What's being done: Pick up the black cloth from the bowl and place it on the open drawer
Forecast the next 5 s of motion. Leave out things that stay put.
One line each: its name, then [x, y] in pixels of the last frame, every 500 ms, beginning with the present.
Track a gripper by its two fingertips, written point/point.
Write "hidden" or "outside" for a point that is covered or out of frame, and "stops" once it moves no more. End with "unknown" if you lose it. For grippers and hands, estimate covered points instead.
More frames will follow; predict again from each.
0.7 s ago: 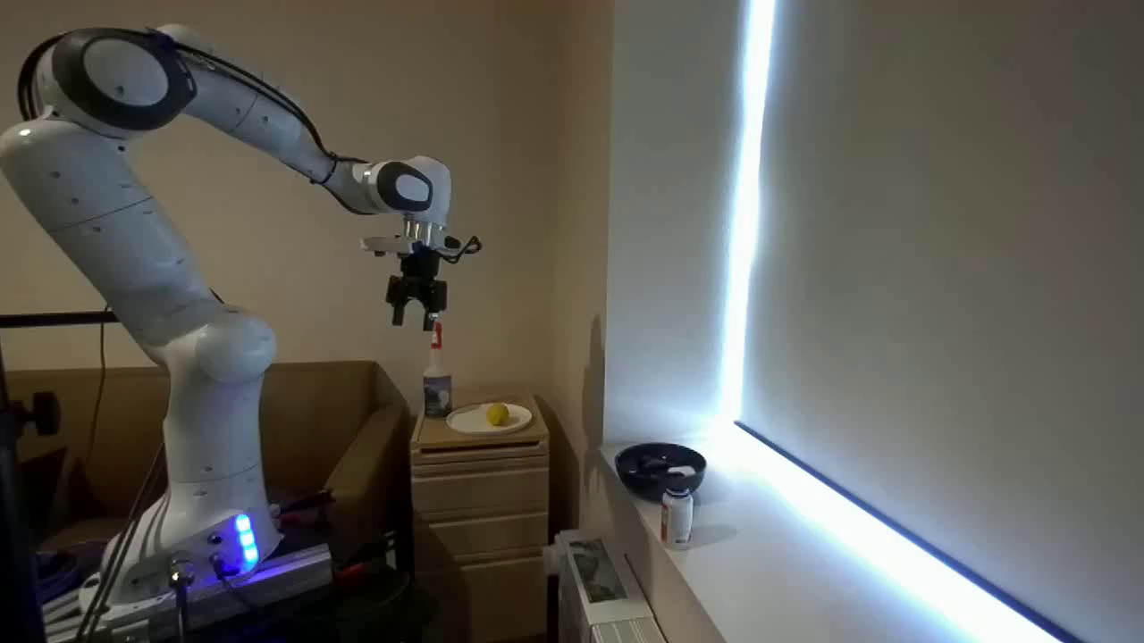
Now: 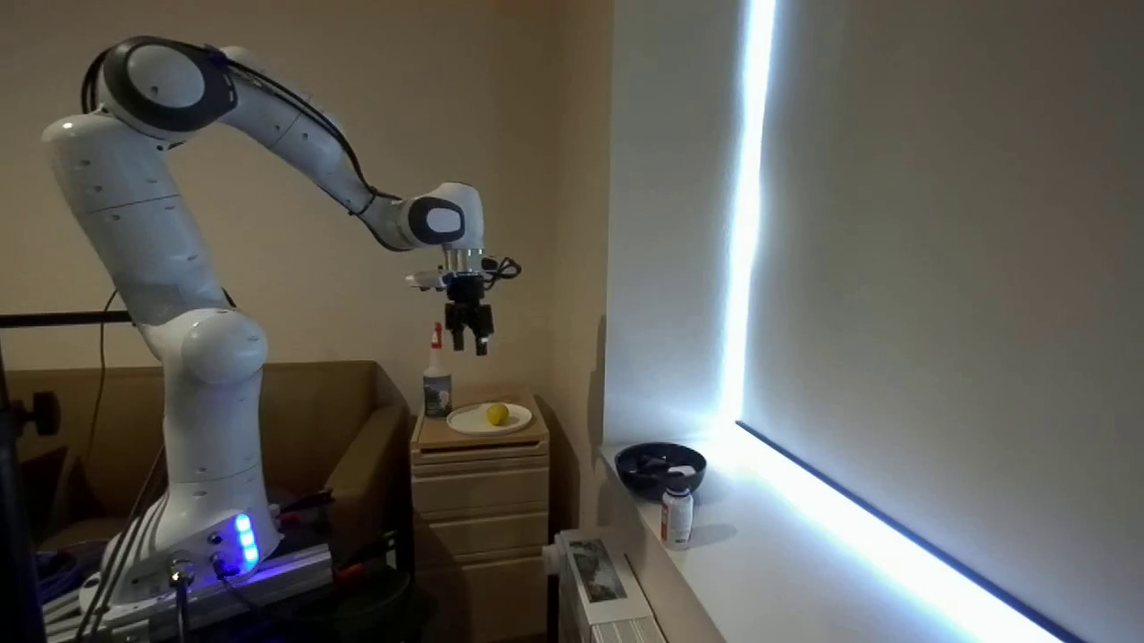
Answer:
gripper: [481, 354]/[459, 350] [544, 395]/[532, 383] [569, 391]/[560, 377] [627, 410]/[627, 391] [625, 415]/[626, 397] [627, 433]/[641, 411] [638, 448]/[656, 426] [632, 470]/[654, 449] [631, 477]/[654, 457] [639, 475]/[652, 464] [647, 471]/[649, 469]

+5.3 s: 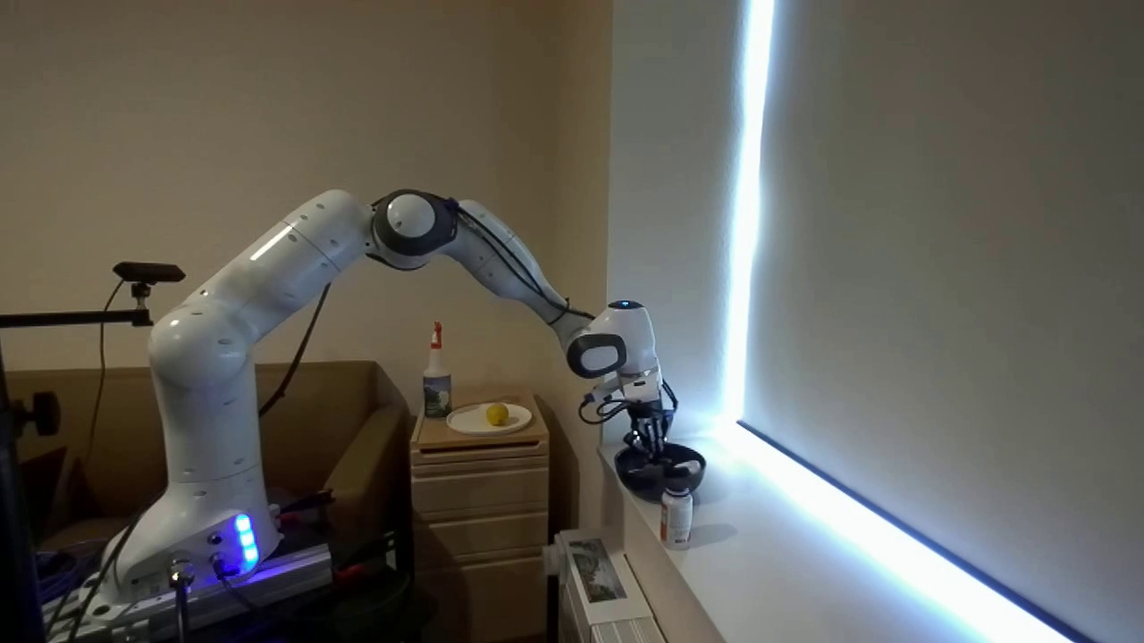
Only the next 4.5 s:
black cloth: [665, 464] [675, 443] [638, 423] [606, 428] [584, 447] [577, 468] [570, 490] [571, 521] [578, 535] [590, 532]
gripper: [655, 466]/[657, 464] [665, 421]/[667, 418] [630, 405]/[632, 403] [601, 399]/[603, 397] [574, 434]/[575, 433] [575, 437]/[576, 435] [557, 461]/[558, 459] [561, 502]/[562, 500] [568, 518]/[570, 516] [588, 510]/[591, 509]

